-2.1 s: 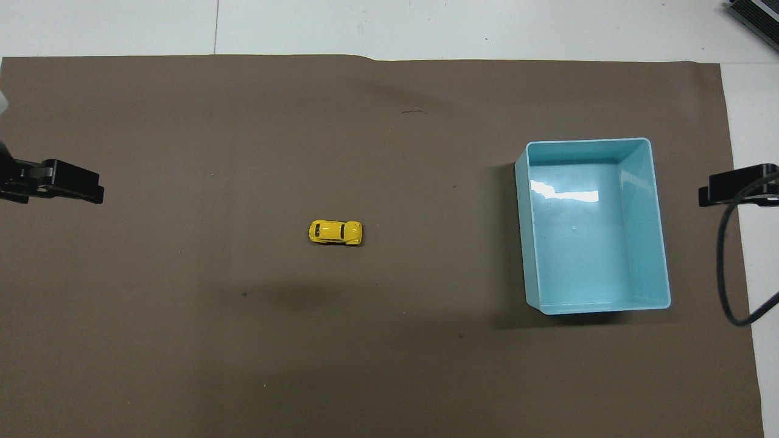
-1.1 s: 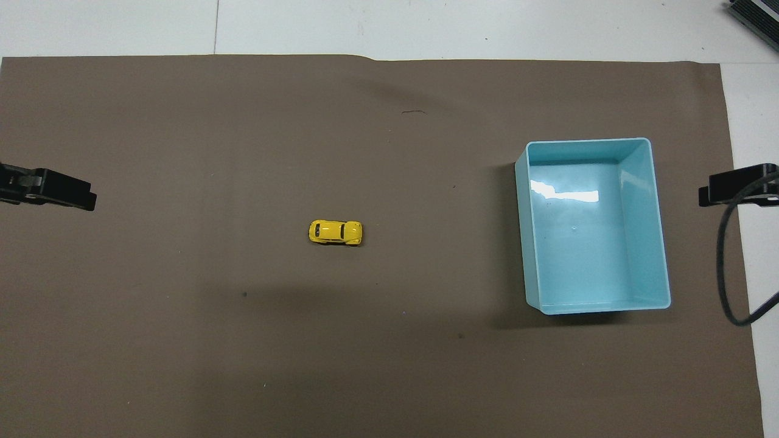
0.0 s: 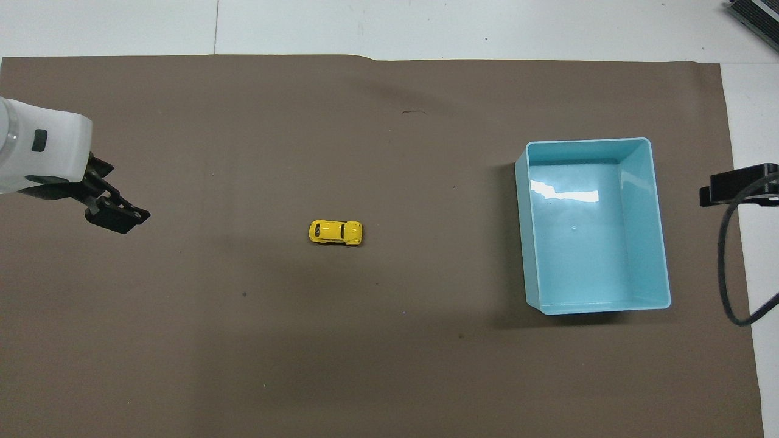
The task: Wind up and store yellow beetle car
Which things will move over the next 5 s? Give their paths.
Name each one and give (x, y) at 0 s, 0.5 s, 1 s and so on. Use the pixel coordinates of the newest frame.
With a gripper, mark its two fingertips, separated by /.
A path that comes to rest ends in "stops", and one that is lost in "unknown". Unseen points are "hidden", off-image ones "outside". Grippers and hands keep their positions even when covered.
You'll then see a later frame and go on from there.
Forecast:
yellow beetle toy car: (336, 232) (336, 232) (336, 232) (336, 232) (336, 232) (335, 232) (329, 229) (305, 226) (271, 220) (243, 214) (319, 219)
robot's left gripper: (140, 215)/(105, 173) (176, 205)/(164, 153) (235, 203)/(235, 155) (300, 225)/(301, 180) (333, 246)/(331, 203) (334, 241)/(332, 218) (328, 239)/(326, 219) (302, 236)/(301, 216) (265, 228)/(266, 207) (238, 223)/(238, 201) (222, 218)/(221, 175)

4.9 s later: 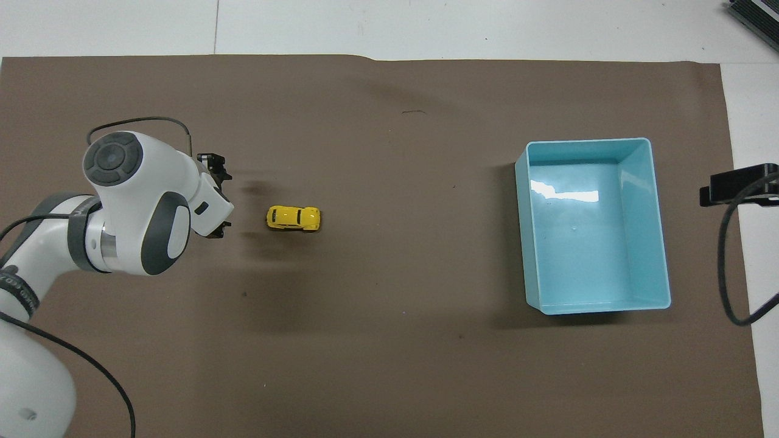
yellow beetle toy car: (293, 218) (474, 226) (484, 227) (494, 227) stops
robot's left gripper: (226, 221)/(226, 179) (182, 199)/(160, 155) (112, 166)/(62, 138) (99, 169)/(37, 165) (96, 201)/(33, 197) (94, 203)/(30, 199) (86, 197)/(19, 198) stops
robot's right gripper: outside/(708, 197) outside/(708, 197) outside/(711, 196) (769, 193)/(703, 225) (698, 194)/(663, 254) (610, 187)/(599, 251) (537, 189)/(538, 241) (522, 200)/(523, 248) (514, 206)/(515, 252) (499, 206)/(502, 250) (497, 210)/(499, 245)

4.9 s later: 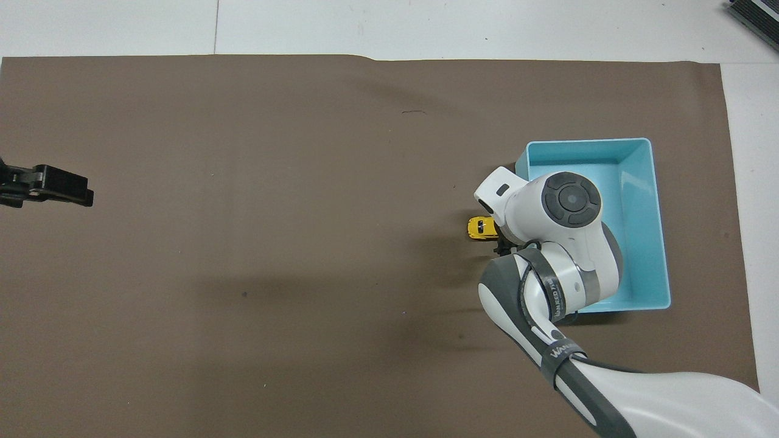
yellow beetle toy car: (494, 227) (494, 227) (483, 224) (476, 217) (480, 210) (510, 204) (570, 204) (588, 219) (586, 232) (576, 240) (570, 246)
robot's right gripper: (498, 208)/(500, 247) (496, 216)/(497, 235) (488, 212)/(489, 230) (476, 205)/(477, 224) (480, 198)/(481, 218) (509, 192)/(509, 213) (581, 187)/(583, 209) (596, 208)/(599, 229) (587, 222)/(589, 241) (580, 225)/(582, 244) (580, 219)/(584, 251)

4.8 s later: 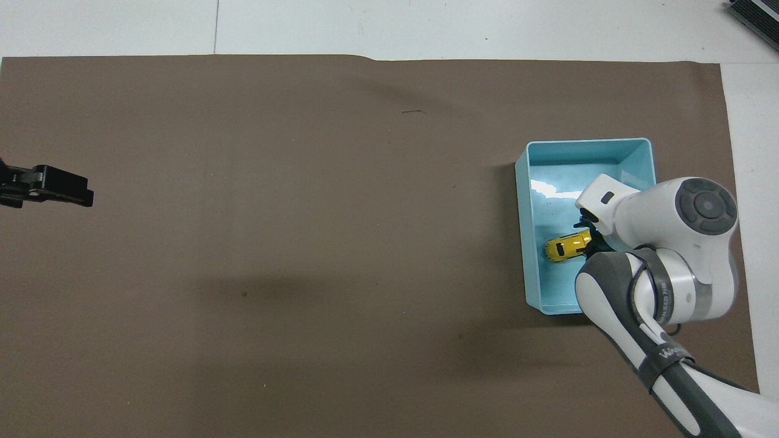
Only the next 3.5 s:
robot's right gripper: (579, 225)/(582, 247) (590, 199)/(595, 244) (612, 178)/(603, 228) (671, 168)/(628, 207) (676, 177)/(619, 192) (701, 187)/(638, 190) stops

